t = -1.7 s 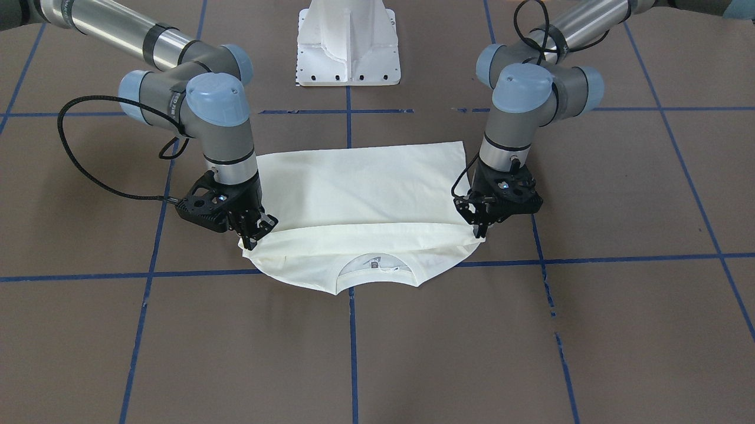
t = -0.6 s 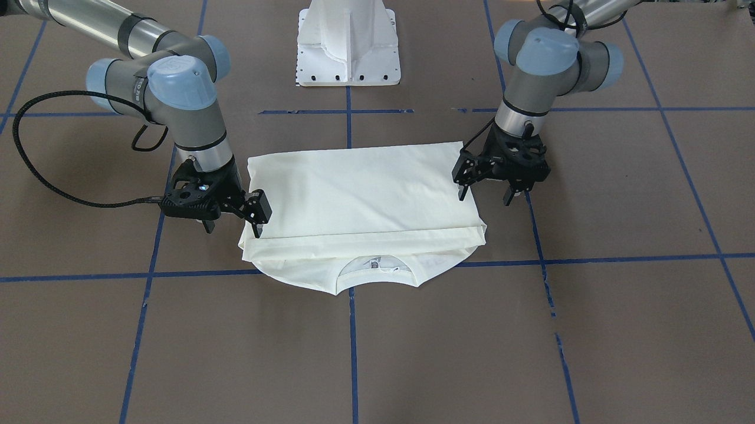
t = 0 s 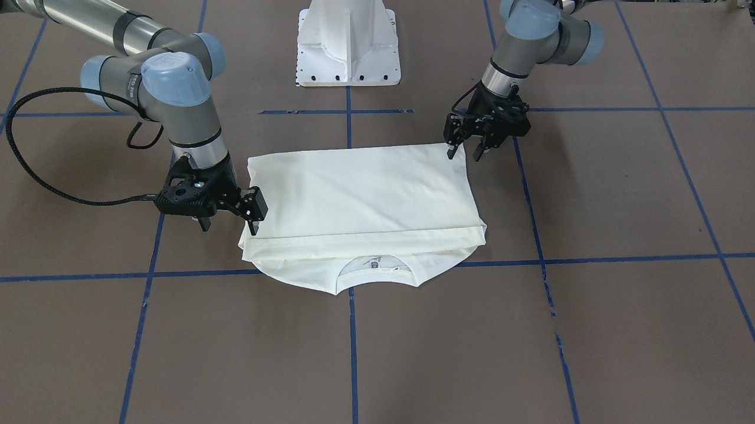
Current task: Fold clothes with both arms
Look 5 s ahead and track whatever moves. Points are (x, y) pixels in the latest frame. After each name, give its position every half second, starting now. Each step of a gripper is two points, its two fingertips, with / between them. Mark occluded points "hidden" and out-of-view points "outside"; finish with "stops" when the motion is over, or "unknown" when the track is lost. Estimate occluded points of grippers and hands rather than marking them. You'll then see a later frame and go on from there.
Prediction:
white T-shirt: (361, 212) (361, 212) (362, 212) (373, 220) (385, 228) (397, 237) (411, 270) (416, 284) stops
robot's left gripper: (478, 159)/(448, 156) (469, 153)/(448, 151) (464, 149)/(446, 148) (455, 149)/(454, 149) (473, 164)/(472, 164) (520, 236)/(519, 236) (524, 342)/(523, 342) (526, 363)/(512, 362) (557, 329)/(510, 318) (558, 319)/(510, 306) (556, 318)/(509, 305)
robot's right gripper: (254, 233)/(210, 229) (253, 233)/(209, 230) (251, 234)/(207, 230) (250, 234)/(206, 229) (250, 234)/(206, 230) (251, 234)/(207, 230) (252, 234)/(209, 230) (262, 231)/(218, 228) (315, 227)/(277, 220) (342, 215)/(319, 209) (344, 213)/(325, 207)

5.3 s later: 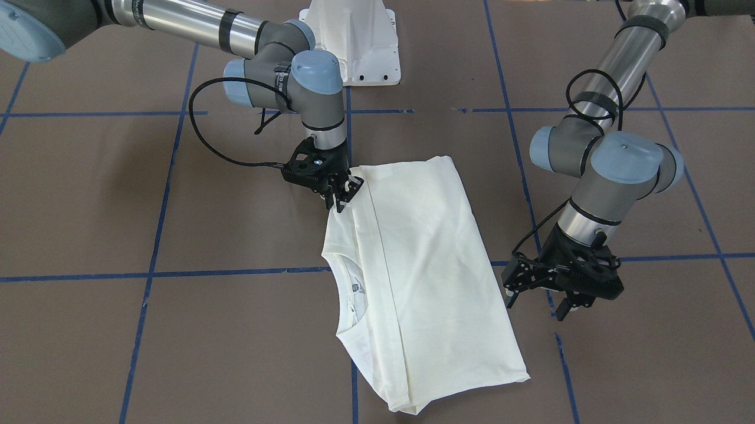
white T-shirt: (416, 284) (403, 274) (389, 264) (374, 249) (359, 233) (344, 217) stops
robot's right gripper: (341, 211)/(331, 208) (334, 209)/(334, 209) (309, 188)/(309, 188) (283, 149)/(283, 149) (283, 138)/(275, 138) (303, 120)/(267, 126) (308, 111)/(273, 120) (305, 117)/(289, 122) (303, 118)/(295, 121) (305, 117)/(304, 118) (296, 120)/(295, 120)

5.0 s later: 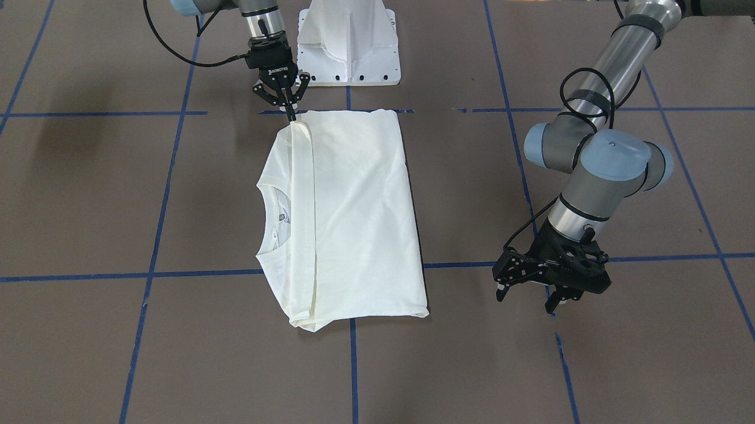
robot's right gripper: (295, 120)/(294, 121) (281, 117)/(280, 117) (283, 113)/(280, 113) (283, 111)/(283, 111) (279, 113)/(279, 113) (276, 111)/(276, 111) (288, 108)/(271, 112) (294, 106)/(269, 113) (289, 111)/(274, 115) (283, 113)/(282, 113) (269, 113)/(268, 114)

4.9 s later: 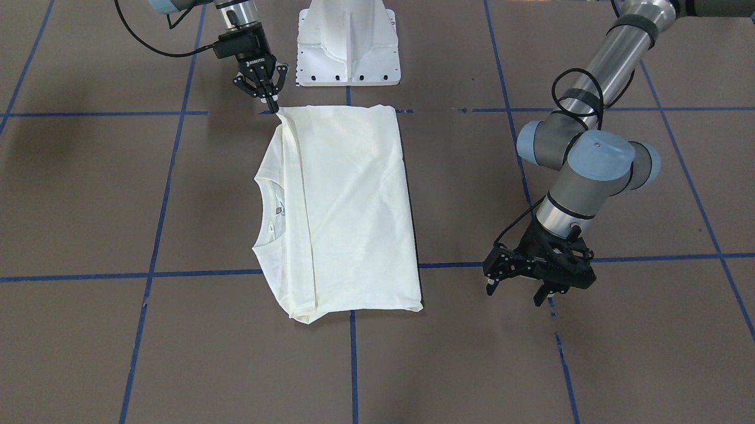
robot's right gripper: (276, 113)/(275, 113) (265, 106)/(264, 106) (279, 100)/(259, 104) (291, 119)/(255, 126) (299, 122)/(261, 126) (283, 130)/(245, 133) (258, 142)/(218, 142) (235, 154)/(193, 153) (282, 160)/(240, 161) (294, 176)/(253, 177) (284, 181)/(244, 182)

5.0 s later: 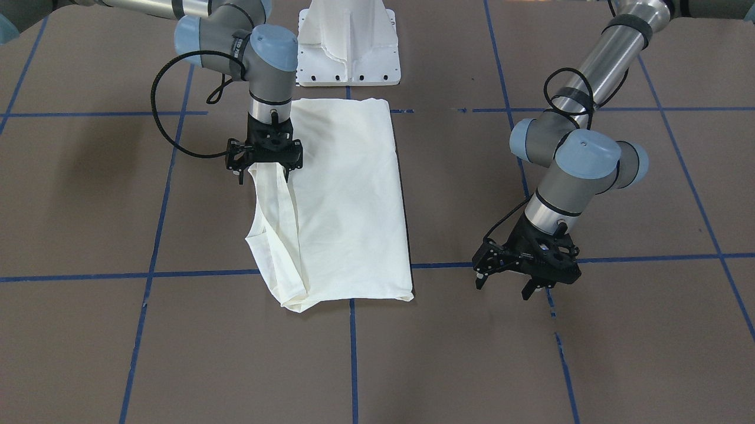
robot's left gripper: (521, 297)/(479, 286) (521, 297)/(479, 286) (521, 297)/(479, 286) (520, 296)/(477, 286) (519, 296)/(477, 285) (519, 296)/(477, 285) (518, 296)/(476, 285) (512, 293)/(470, 282) (478, 246)/(441, 237) (449, 152)/(419, 142) (427, 119)/(404, 117)
robot's right gripper: (283, 181)/(243, 183) (249, 192)/(206, 193) (241, 193)/(196, 194) (278, 200)/(234, 202) (284, 221)/(242, 223) (275, 229)/(232, 233) (242, 243)/(197, 247) (239, 246)/(192, 252) (261, 190)/(216, 195) (274, 143)/(239, 147) (270, 138)/(240, 138)

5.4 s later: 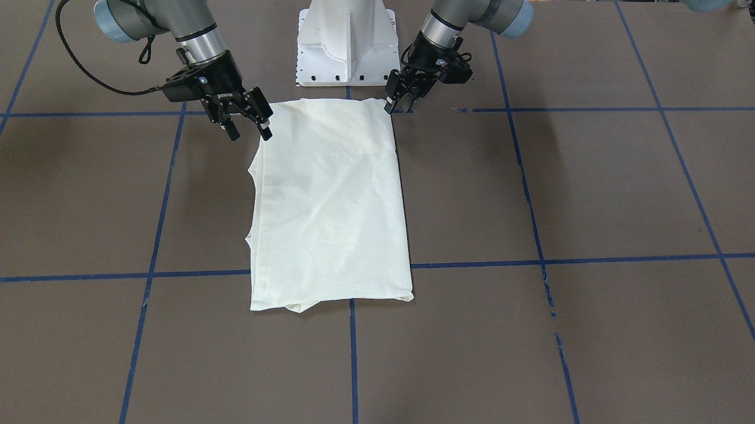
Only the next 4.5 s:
robot's left gripper: (404, 112)/(389, 113) (398, 107)/(381, 108) (390, 108)/(373, 109) (389, 109)/(372, 110) (386, 110)/(374, 112) (378, 111)/(377, 111) stops
robot's right gripper: (268, 140)/(238, 140) (266, 141)/(237, 141) (266, 142)/(236, 142) (265, 142)/(235, 142) (264, 142)/(234, 142) (266, 141)/(236, 141) (276, 139)/(251, 135) (278, 137)/(252, 130) stops

